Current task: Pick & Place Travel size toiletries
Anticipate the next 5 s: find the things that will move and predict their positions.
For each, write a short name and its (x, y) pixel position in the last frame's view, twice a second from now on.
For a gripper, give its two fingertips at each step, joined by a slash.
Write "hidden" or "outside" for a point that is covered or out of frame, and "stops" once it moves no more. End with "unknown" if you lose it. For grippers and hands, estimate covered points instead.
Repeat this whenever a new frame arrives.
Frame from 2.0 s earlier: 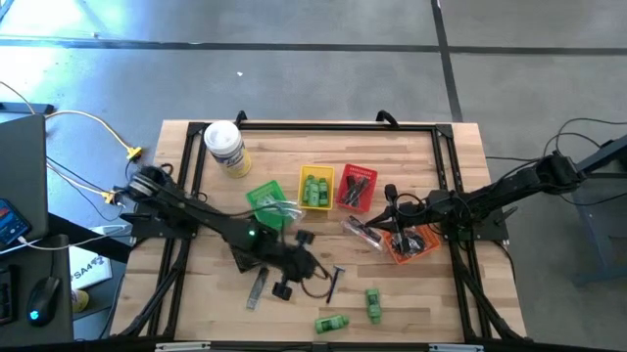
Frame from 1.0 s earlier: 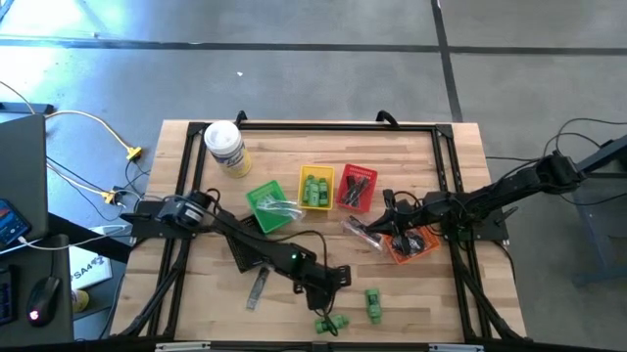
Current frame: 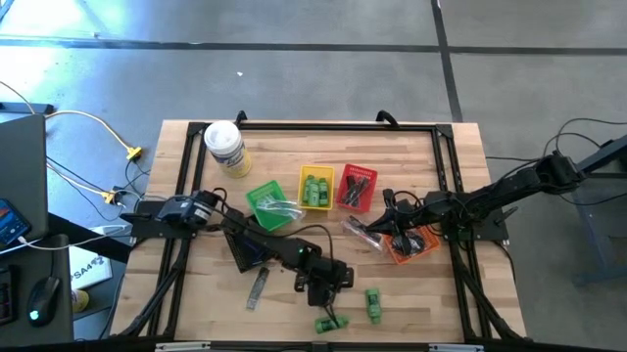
robot's left gripper: (338, 292)/(330, 292) (333, 293)/(332, 293) (333, 293)/(333, 293) (330, 285)/(330, 285) (292, 247)/(292, 247) (251, 205)/(251, 205) (245, 200)/(245, 200) (243, 194)/(243, 194) (244, 202)/(244, 202) stops
robot's right gripper: (366, 229)/(366, 229) (366, 229)/(366, 229) (366, 229)/(366, 229) (366, 231)/(366, 231) (368, 236)/(368, 235) (368, 237)/(368, 237) (368, 236)/(368, 236) (365, 223)/(365, 223) (357, 232)/(357, 232) (339, 269)/(339, 264) (338, 288)/(336, 273)

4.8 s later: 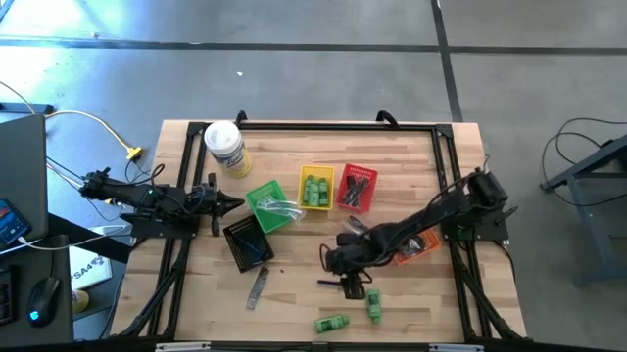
dark blue disposable razor: (337, 284) (337, 284) (337, 284) (336, 280) (329, 276) (352, 248) (385, 223) (394, 217) stops
robot's right gripper: (338, 285)/(336, 271) (338, 291)/(336, 276) (336, 286)/(336, 275) (335, 278)/(335, 276) (328, 276)/(328, 275) (346, 250)/(346, 248) (385, 225)/(384, 223) (393, 219)/(393, 217) stops

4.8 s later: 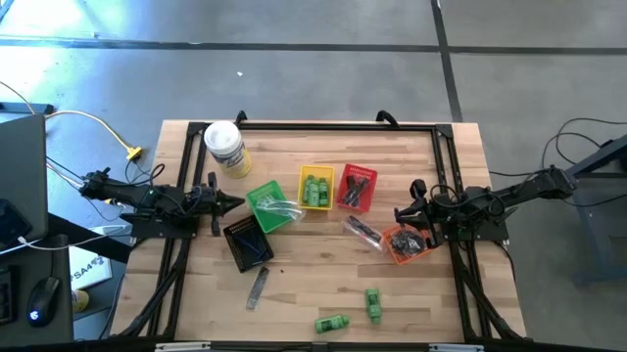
dark blue disposable razor: (398, 215) (392, 213) (379, 214) (353, 218) (335, 229) (327, 223) (318, 219) (312, 219) (310, 219) (301, 215) (265, 202)
robot's left gripper: (245, 201)/(245, 201) (244, 196)/(244, 196) (247, 198)/(247, 198) (273, 206)/(272, 217) (309, 215)/(306, 235) (322, 210)/(319, 231) (325, 201)/(322, 221) (326, 209)/(323, 226) (322, 222)/(322, 224) (316, 219)/(316, 221) (278, 204)/(278, 206)
robot's right gripper: (396, 218)/(395, 216) (396, 213)/(395, 211) (379, 215)/(379, 213) (354, 219)/(354, 216) (337, 228)/(337, 225) (333, 225)/(332, 223) (316, 219)/(316, 216) (314, 219)/(314, 216) (314, 220)/(314, 217) (324, 220)/(323, 202) (376, 206)/(375, 200)

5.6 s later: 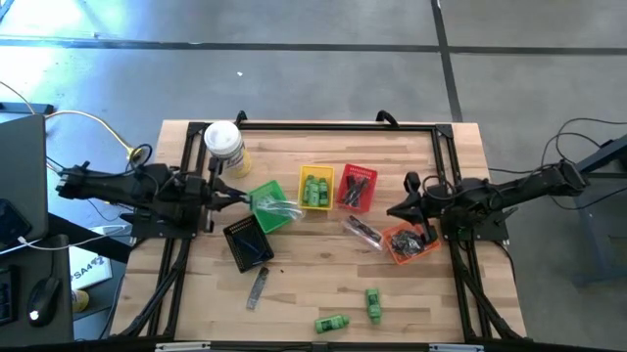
dark blue disposable razor: (239, 198) (235, 202) (236, 207) (236, 210) stops
robot's left gripper: (246, 195)/(246, 197) (238, 198)/(238, 200) (245, 205)/(245, 206) (245, 210)/(245, 211) stops

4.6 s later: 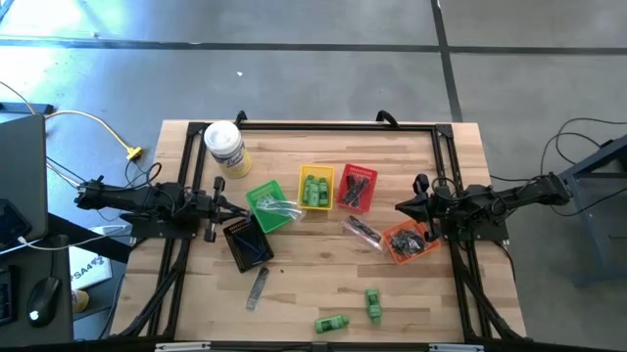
robot's left gripper: (246, 212)/(246, 213) (244, 210)/(244, 212) (257, 210)/(257, 212) (263, 237)/(263, 238) (259, 239)/(258, 240) (255, 238)/(254, 239) (255, 239)/(254, 240) (254, 245)/(254, 246) (254, 245)/(252, 248) (256, 246)/(253, 250) (259, 242)/(259, 243)

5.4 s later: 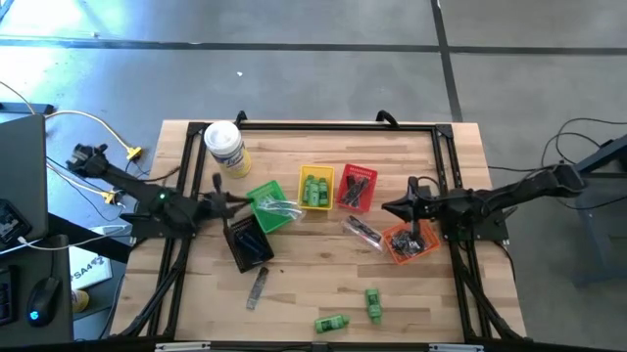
dark toiletry in clear wrapper: (363, 232) (363, 232) (363, 232) (363, 232) (363, 232) (361, 236) (358, 240) (355, 243) stops
robot's left gripper: (255, 201)/(255, 201) (255, 185)/(255, 185) stops
robot's right gripper: (382, 206)/(382, 206) (362, 213)/(362, 213) (355, 230)/(355, 230) (355, 230)/(355, 230) (355, 231)/(355, 230) (356, 231)/(356, 231) (340, 245)/(340, 245) (339, 242)/(339, 242) (363, 232)/(363, 232) (363, 238)/(365, 233) (362, 236)/(369, 222)

